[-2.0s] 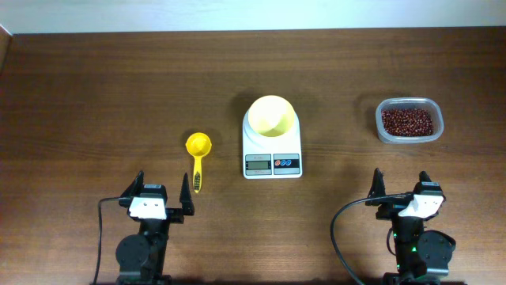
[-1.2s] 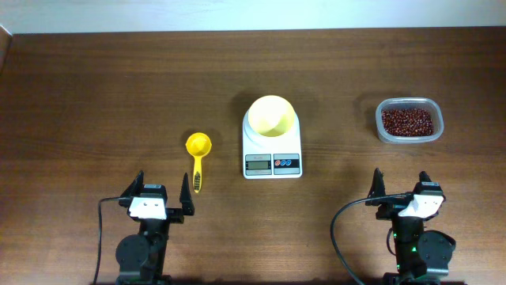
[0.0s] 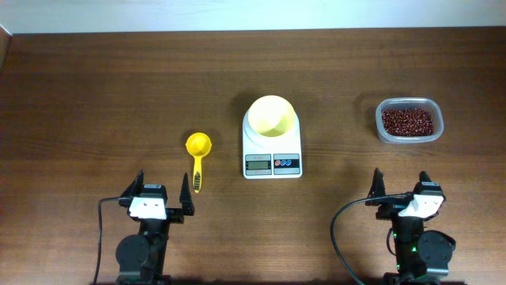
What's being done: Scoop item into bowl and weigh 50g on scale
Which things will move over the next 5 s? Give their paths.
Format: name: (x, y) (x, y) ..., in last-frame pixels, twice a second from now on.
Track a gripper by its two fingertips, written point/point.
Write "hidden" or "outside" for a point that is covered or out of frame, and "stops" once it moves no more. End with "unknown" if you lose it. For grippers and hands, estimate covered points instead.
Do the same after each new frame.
robot's left gripper: (143, 172)/(185, 174) (143, 172)/(185, 174) (143, 172)/(185, 174) (146, 175)/(187, 177) (143, 163)/(185, 164) (148, 135)/(187, 135) (159, 141)/(195, 141) (167, 147)/(200, 147) (169, 150)/(202, 149) (171, 148)/(199, 148) (183, 148)/(187, 148)

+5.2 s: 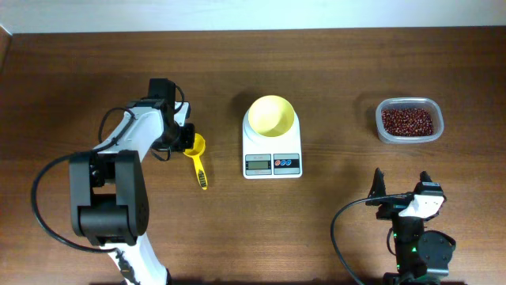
yellow measuring scoop: (196, 157) (197, 148) (192, 118) (195, 116) (199, 110) (204, 103) (207, 95) (219, 94) (249, 91) (281, 94) (303, 100)
robot's left gripper: (185, 147)/(185, 147) (187, 138)/(187, 138) (180, 107)/(180, 107) (180, 108)/(181, 108) (181, 108)/(181, 108) (185, 107)/(185, 107) (188, 102)/(188, 102) (201, 102)/(201, 102) (228, 98)/(228, 98) (263, 102)/(264, 101) (288, 108)/(289, 107)
robot's right gripper: (379, 169)/(421, 173) (379, 169)/(421, 173) (379, 169)/(421, 173) (379, 169)/(421, 173) (379, 169)/(421, 173) (377, 169)/(416, 173) (382, 159)/(419, 166) (333, 108)/(353, 109) (326, 107)/(334, 117) (327, 106)/(336, 116) (327, 109)/(340, 118)

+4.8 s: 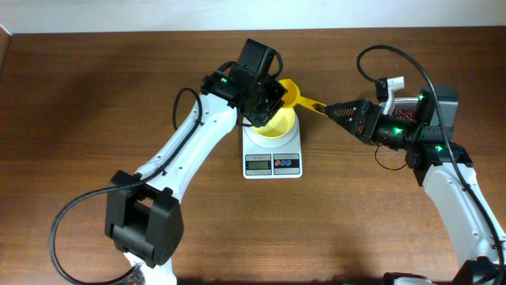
yellow measuring scoop: (300, 98) (308, 102) (315, 105) (316, 106) (319, 106) (323, 108) (325, 109) (327, 111) (331, 111) (335, 112) (342, 111)
robot's left gripper: (281, 105)/(282, 104) (290, 109)/(291, 109) (296, 112)/(296, 112) (296, 113)/(296, 113) (303, 114)/(303, 114) (307, 116)/(307, 115) (306, 118)/(306, 117) (294, 134)/(319, 102) (265, 112)/(296, 86) (228, 109)/(266, 106) (262, 120)/(262, 120)
robot's right gripper: (327, 110)/(338, 120) (328, 109)/(343, 116) (322, 114)/(331, 117) (325, 110)/(332, 112) (325, 110)/(332, 112) (327, 110)/(331, 111) (329, 110)/(330, 110) (329, 111)/(329, 111) (331, 111)/(331, 111) (333, 110)/(333, 110) (353, 103)/(353, 103)

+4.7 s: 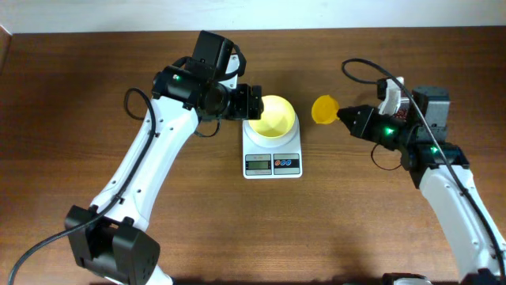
yellow measuring scoop: (336, 112) (346, 111) (357, 109) (363, 110) (364, 113) stops
robot's left gripper: (230, 109)/(262, 108) (276, 135)/(276, 135) (286, 156)/(286, 156) (286, 167)/(286, 167) (277, 163)/(277, 163) stops
robot's right gripper: (340, 112)/(340, 112) (358, 106)/(359, 106) (365, 108)/(365, 108) (365, 109)/(365, 109) (364, 112)/(364, 112) stops

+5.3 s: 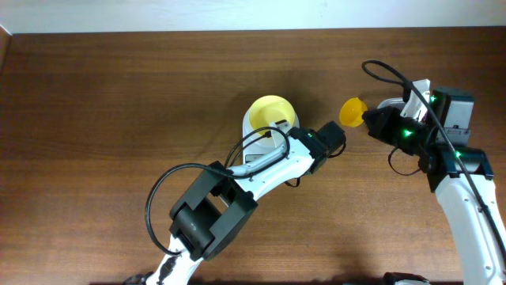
yellow measuring scoop: (364, 116) (364, 116) (365, 116) (366, 117) (366, 117) (368, 117) (369, 117) (367, 133) (362, 124) (364, 122) (367, 124)
robot's left gripper: (279, 162)/(279, 162) (279, 162)/(279, 162) (278, 161)/(278, 161) (278, 161)/(278, 161) (277, 161)/(277, 161) (270, 173)/(270, 173) (227, 158)/(268, 151) (215, 140)/(256, 155) (205, 144)/(245, 161) (222, 130)/(263, 144) (240, 136)/(278, 156)
robot's right gripper: (365, 115)/(365, 115) (365, 115)/(365, 115) (366, 116)/(366, 116) (367, 117)/(367, 117) (367, 117)/(367, 117) (369, 117)/(369, 117) (370, 117)/(370, 117) (369, 127)/(369, 127) (363, 121)/(363, 121) (366, 121)/(366, 121) (366, 126)/(367, 126)

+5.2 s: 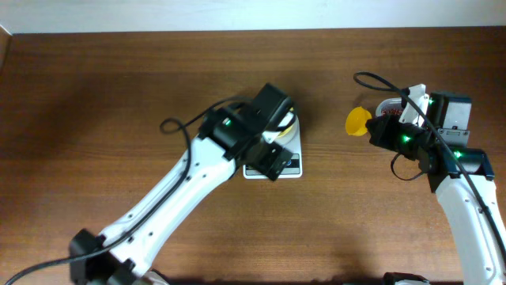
yellow measuring scoop: (368, 124) (369, 124) (369, 124) (371, 125) hidden hidden hidden hidden (420, 124) (406, 123) (404, 123)
robot's left gripper: (244, 137)/(279, 161) (211, 151)/(246, 177) (225, 140)/(257, 169) (220, 143)/(253, 172) (226, 141)/(258, 171) stops
robot's right gripper: (369, 124)/(369, 124) (369, 123)/(370, 124) (370, 123)/(370, 123) (371, 124)/(371, 124) (371, 124)/(371, 124) (370, 129)/(371, 129) (424, 106)/(424, 106) (428, 116)/(428, 116) (415, 121)/(416, 121) (403, 122)/(403, 122) (405, 123)/(405, 123)

